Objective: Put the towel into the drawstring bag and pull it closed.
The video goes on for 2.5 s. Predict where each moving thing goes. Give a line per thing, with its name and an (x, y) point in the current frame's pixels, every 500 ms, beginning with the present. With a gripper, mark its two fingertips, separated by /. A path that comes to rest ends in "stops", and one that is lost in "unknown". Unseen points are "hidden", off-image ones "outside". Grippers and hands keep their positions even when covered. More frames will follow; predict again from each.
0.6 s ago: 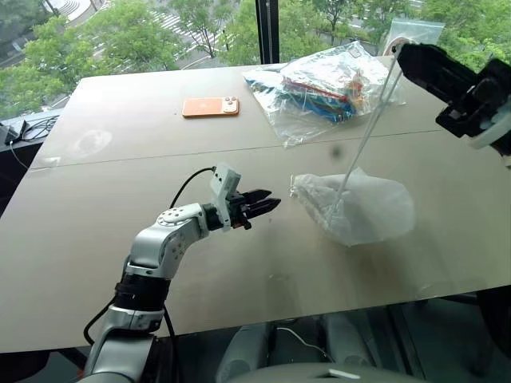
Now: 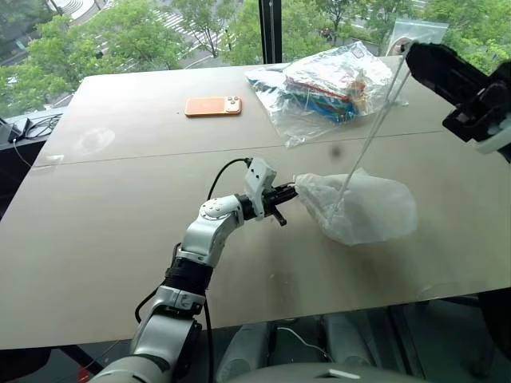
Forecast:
white translucent drawstring bag: (360, 207) (326, 110) (337, 77) (313, 104) (302, 157) (303, 157)
left gripper: (296, 184)/(301, 190) (255, 84)/(260, 87) (214, 41)/(221, 41) (212, 100)/(218, 101) (220, 198)/(234, 206) (193, 207)/(220, 223)
right gripper: (404, 50)/(407, 44) outside outside outside (389, 236)/(407, 223) (402, 256)/(440, 233)

